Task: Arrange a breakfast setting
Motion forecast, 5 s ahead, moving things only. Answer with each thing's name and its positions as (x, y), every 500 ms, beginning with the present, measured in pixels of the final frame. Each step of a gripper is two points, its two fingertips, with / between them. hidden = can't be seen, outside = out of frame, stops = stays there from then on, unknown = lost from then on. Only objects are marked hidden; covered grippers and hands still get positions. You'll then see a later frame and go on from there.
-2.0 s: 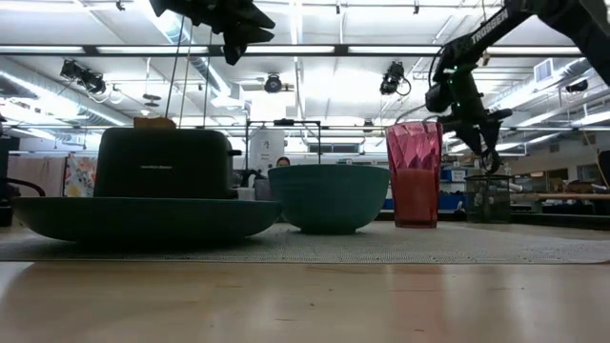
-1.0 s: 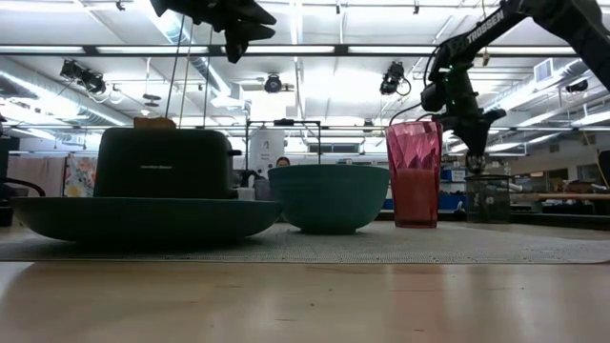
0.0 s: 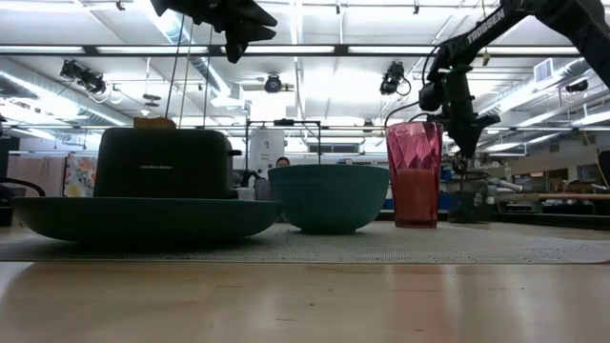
metal spoon: (464, 182) (466, 179) (469, 178) (469, 178) (469, 178) (469, 178) (470, 177) (495, 171) (492, 128) (499, 92) (441, 81)
black mesh utensil holder: (468, 198) (473, 197) (480, 199) (480, 199) (480, 199) (481, 199) (481, 199) (507, 198) stops
robot's left gripper: (276, 35)/(276, 23) (278, 33)/(279, 22) (283, 24)/(283, 13) (284, 21)/(284, 10) (285, 18)/(285, 8) (284, 18)/(284, 8) (284, 19)/(283, 9) (286, 10)/(286, 0) (287, 1)/outside outside (324, 11)/outside
robot's right gripper: (466, 158)/(467, 158) (462, 161)/(467, 161) (457, 142)/(464, 142) (440, 133)/(456, 129) (446, 146)/(462, 141) (455, 162)/(468, 158) (463, 160)/(464, 160) (470, 152)/(470, 152) (468, 106)/(468, 106) (484, 62)/(484, 62) (445, 26)/(445, 26)

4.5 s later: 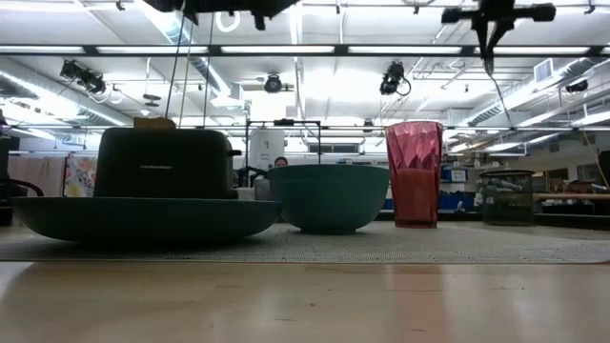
metal spoon: (499, 92) (441, 81) (383, 69) (325, 57) (301, 51) (297, 51) (302, 36) hidden hidden hidden hidden
robot's left gripper: outside (324, 11)/outside outside (294, 30)/(304, 29) (291, 57)/(300, 57) (291, 64)/(294, 64) (292, 60)/(293, 60) (312, 5)/(312, 4) outside outside outside
robot's right gripper: (484, 62)/(484, 62) (445, 26)/(445, 26) (417, 2)/(418, 2) (352, 19)/(353, 19) (318, 23)/(318, 23) (321, 21)/(321, 21) (316, 11)/(321, 21) outside outside outside outside

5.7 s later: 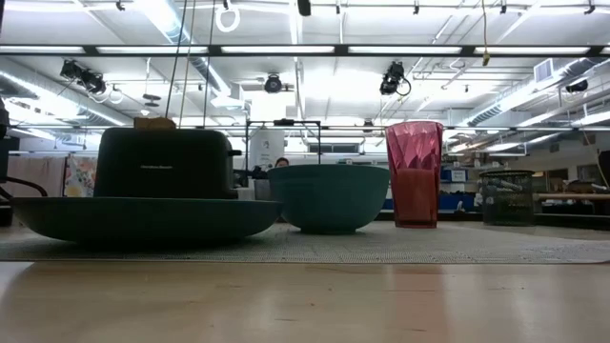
metal spoon: (303, 1) (304, 2) (304, 2) (298, 1) (292, 1) (505, 100) (511, 171) (511, 225) (503, 237) stops
robot's left gripper: outside outside outside outside outside outside outside outside outside outside (287, 66)/(298, 53)
robot's right gripper: outside outside outside outside outside (425, 35)/(425, 37) (452, 179)/(453, 180) (432, 215)/(434, 216) (433, 219)/(441, 226) (454, 180)/(461, 190) (453, 68)/(454, 87)

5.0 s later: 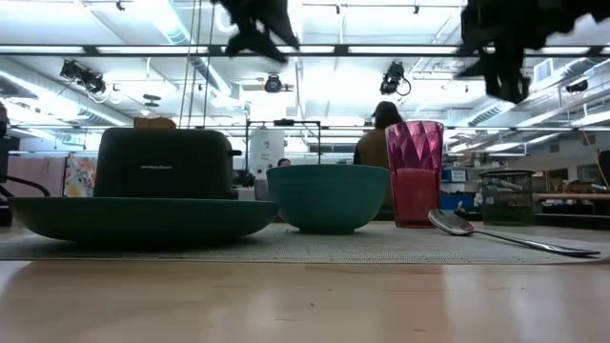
robot's left gripper: (287, 66)/(298, 53) (274, 121)/(286, 116) (274, 163)/(288, 161) (283, 172)/(296, 171) (285, 171)/(291, 171) (283, 176)/(292, 175) (285, 175)/(290, 175) (286, 174)/(288, 174) (284, 178)/(286, 178) (283, 175)/(285, 175) (286, 149)/(288, 149)
robot's right gripper: (453, 68)/(454, 87) outside outside outside/(389, 2) outside/(388, 1) outside/(388, 2) outside/(385, 7) stops

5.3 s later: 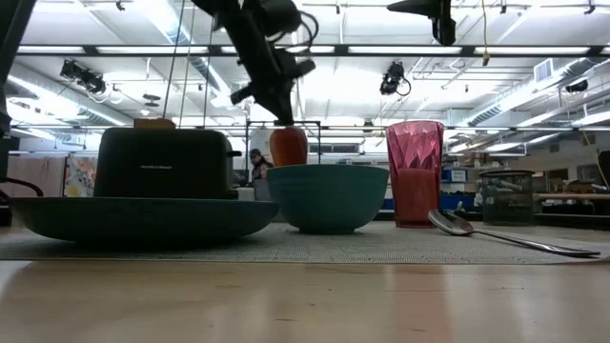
red apple: (289, 149) (263, 159) (240, 175) (218, 191) stops
robot's left gripper: (289, 122)/(290, 121) (272, 122)/(274, 122) (227, 159)/(229, 160) (226, 159)/(228, 159) (226, 160)/(228, 160) (225, 162)/(227, 162) (224, 164)/(226, 164) (222, 164)/(228, 164) (217, 165)/(231, 164) (218, 128)/(233, 124) (184, 71)/(193, 66)
robot's right gripper: outside/(385, 9) outside/(386, 2) outside stops

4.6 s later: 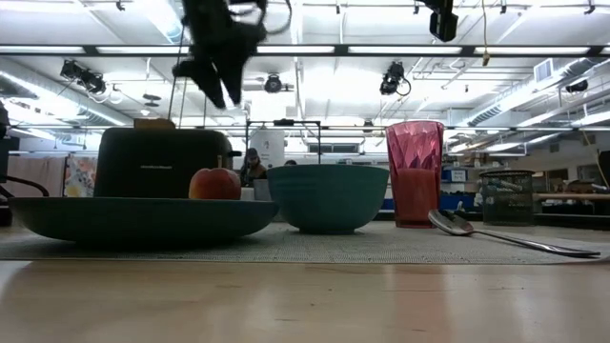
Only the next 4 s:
slice of toast: (154, 140) (154, 140) (154, 140) (155, 140) (158, 140) (159, 141) (160, 139) (163, 127) (166, 116)
robot's left gripper: (222, 110)/(237, 104) (165, 70)/(173, 66) (144, 102)/(146, 101) (153, 124)/(152, 125) (161, 126)/(156, 125) (160, 129)/(157, 129) (158, 129)/(156, 129) (154, 128)/(152, 128) (163, 102)/(163, 102)

